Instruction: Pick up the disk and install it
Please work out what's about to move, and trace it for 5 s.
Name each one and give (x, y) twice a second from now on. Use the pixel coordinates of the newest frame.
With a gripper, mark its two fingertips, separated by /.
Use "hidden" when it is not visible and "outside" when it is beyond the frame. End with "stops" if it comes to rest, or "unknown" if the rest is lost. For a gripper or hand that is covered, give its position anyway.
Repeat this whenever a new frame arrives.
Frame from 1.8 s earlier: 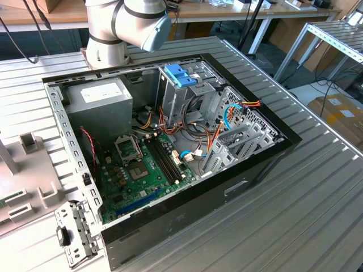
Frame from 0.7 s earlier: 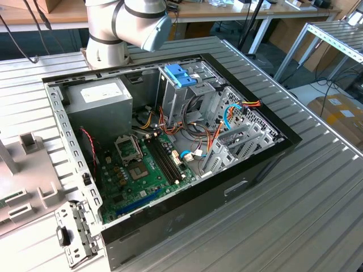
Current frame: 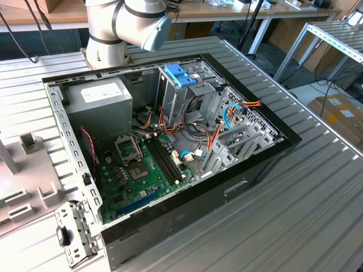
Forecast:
hard disk in blue caddy: hidden hidden hidden hidden hidden hidden (2, 89) (3, 86) (3, 83) (4, 80) (5, 75)

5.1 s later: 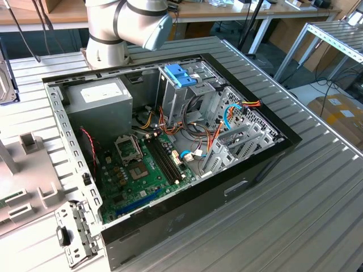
hard disk in blue caddy: (5, 74) (7, 66) (9, 62) (12, 59) (14, 58) (15, 58) (16, 58) (18, 58) (20, 58) (21, 58) (23, 58)

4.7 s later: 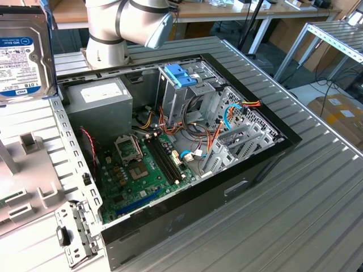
hard disk in blue caddy: (22, 58) (23, 58) (25, 58) (27, 57) (29, 57) (31, 57) (34, 57) (37, 57) (39, 56) (43, 56) (48, 56)
gripper: outside outside outside outside/(2, 56) (0, 43)/(6, 56) (5, 43)/(11, 56) (8, 43)/(14, 55) (12, 43)/(17, 55) (15, 43)/(21, 55) (19, 43)/(25, 55) (25, 42)/(31, 54)

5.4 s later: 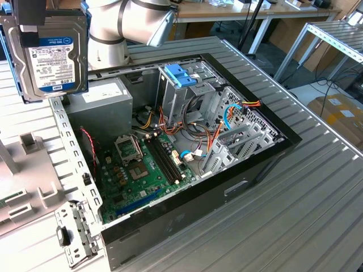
hard disk in blue caddy: (51, 56) (54, 56) (56, 55) (58, 55) (60, 55) (62, 55) (64, 55) (67, 55) (69, 55) (71, 55) (74, 54)
gripper: (28, 42)/(34, 54) (31, 42)/(38, 53) (35, 42)/(41, 53) (37, 41)/(44, 53) (40, 41)/(46, 53) (42, 41)/(49, 53) (45, 41)/(51, 52) (47, 41)/(54, 52) (50, 41)/(57, 52) (53, 41)/(59, 52) (55, 41)/(62, 52)

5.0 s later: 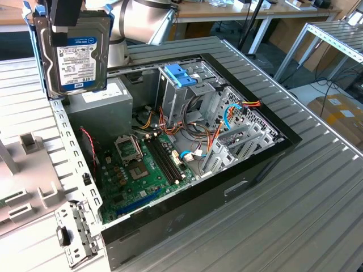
hard disk in blue caddy: (74, 54) (77, 54) (79, 54) (81, 54) (83, 54) (85, 54) (87, 54) (88, 54) (90, 54) (91, 54) (93, 54)
gripper: (55, 41)/(62, 52) (58, 41)/(65, 52) (61, 41)/(67, 52) (63, 41)/(70, 52) (65, 41)/(72, 52) (67, 41)/(74, 52) (69, 41)/(76, 51) (70, 41)/(77, 51) (72, 41)/(79, 51) (74, 41)/(81, 51) (76, 41)/(83, 51)

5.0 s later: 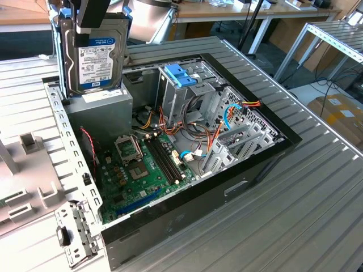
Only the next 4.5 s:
hard disk in blue caddy: (93, 54) (95, 54) (96, 54) (98, 54) (100, 54) (101, 54) (103, 54) (105, 54) stops
gripper: (76, 41)/(83, 51) (78, 41)/(85, 51) (79, 41)/(86, 51) (81, 41)/(88, 51) (83, 41)/(90, 51) (84, 41)/(92, 51) (86, 41)/(93, 51) (88, 41)/(95, 51) (89, 41)/(96, 51) (92, 41)/(99, 51)

